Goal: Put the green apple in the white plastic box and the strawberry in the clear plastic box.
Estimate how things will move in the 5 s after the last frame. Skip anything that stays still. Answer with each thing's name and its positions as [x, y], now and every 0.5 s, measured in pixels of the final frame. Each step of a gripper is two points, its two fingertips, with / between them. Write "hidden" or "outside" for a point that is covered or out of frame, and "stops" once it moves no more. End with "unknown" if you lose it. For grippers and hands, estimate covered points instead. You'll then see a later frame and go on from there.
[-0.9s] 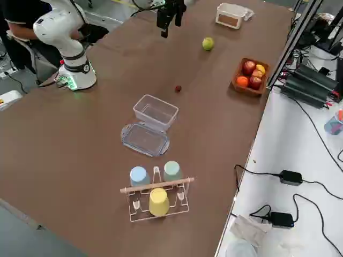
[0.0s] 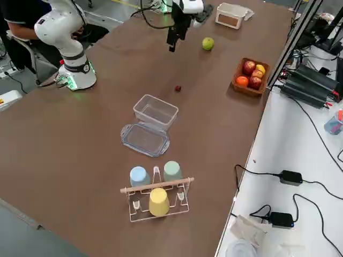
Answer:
green apple: [208, 44] [208, 44] [208, 44] [208, 44] [208, 44] [213, 37] [222, 25] [231, 14] [236, 9] [237, 7] [232, 11]
left gripper: [171, 51]/[182, 40] [181, 70]/[189, 59] [185, 83]/[191, 72] [180, 86]/[186, 76] [175, 89]/[181, 79] [174, 91]/[179, 82] [175, 91]/[179, 84] [175, 91]/[179, 85] [176, 92]/[179, 86] [175, 91]/[178, 87] [174, 89]/[177, 84]
right gripper: outside outside [217, 21]/[222, 14] [213, 31]/[217, 24] [208, 41]/[213, 34] [212, 39]/[216, 32] [220, 28]/[225, 21] [229, 18]/[234, 11] [234, 13]/[238, 7] [237, 10]/[241, 4] [237, 9]/[241, 2]

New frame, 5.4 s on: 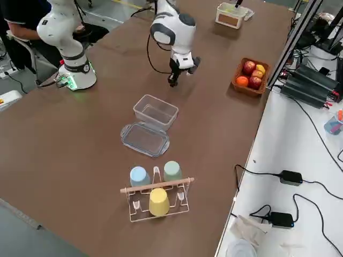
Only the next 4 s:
red strawberry: [174, 84] [163, 100] [158, 110] [158, 115] [159, 117] stops
left gripper: [172, 86]/[175, 82] [161, 103]/[165, 98] [157, 113]/[160, 108] [156, 117]/[160, 112] [155, 117]/[162, 108] [158, 106]/[166, 94] [161, 94]/[170, 80] [163, 78]/[174, 63] [161, 58]/[173, 44]

